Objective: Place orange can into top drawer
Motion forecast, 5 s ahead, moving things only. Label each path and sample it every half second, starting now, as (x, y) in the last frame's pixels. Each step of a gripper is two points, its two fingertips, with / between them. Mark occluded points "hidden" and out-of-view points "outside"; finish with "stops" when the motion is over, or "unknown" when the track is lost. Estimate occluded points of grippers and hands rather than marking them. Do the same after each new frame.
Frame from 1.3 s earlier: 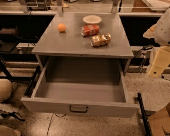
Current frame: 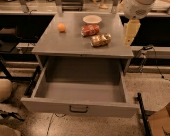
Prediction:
orange can: (101, 40) (101, 40) (101, 40) (101, 40) (101, 40) (101, 40) (101, 40) (100, 41) (100, 41) (103, 40) (107, 44)
robot gripper with yellow fingers: (127, 45)/(118, 8) (124, 47)/(116, 13) (122, 48)/(115, 17) (118, 49)/(113, 21) (113, 50)/(107, 24) (109, 51)/(103, 26) (106, 50)/(100, 29) (103, 49)/(99, 34) (102, 48)/(98, 36) (105, 47)/(100, 35) (109, 52)/(104, 38)

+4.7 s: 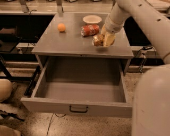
orange can: (104, 40) (107, 44) (105, 48) (100, 54) (94, 64) (93, 68) (92, 73) (90, 78) (87, 81) (85, 81) (85, 81)
robot gripper with yellow fingers: (105, 47)/(101, 35) (109, 52)/(104, 38) (107, 56)/(102, 41) (103, 63)/(98, 48) (96, 73)/(92, 57) (95, 77)/(91, 61) (92, 81)/(89, 67) (89, 85)/(87, 74) (85, 87)/(86, 77) (83, 87)/(84, 77) (83, 89)/(86, 75)

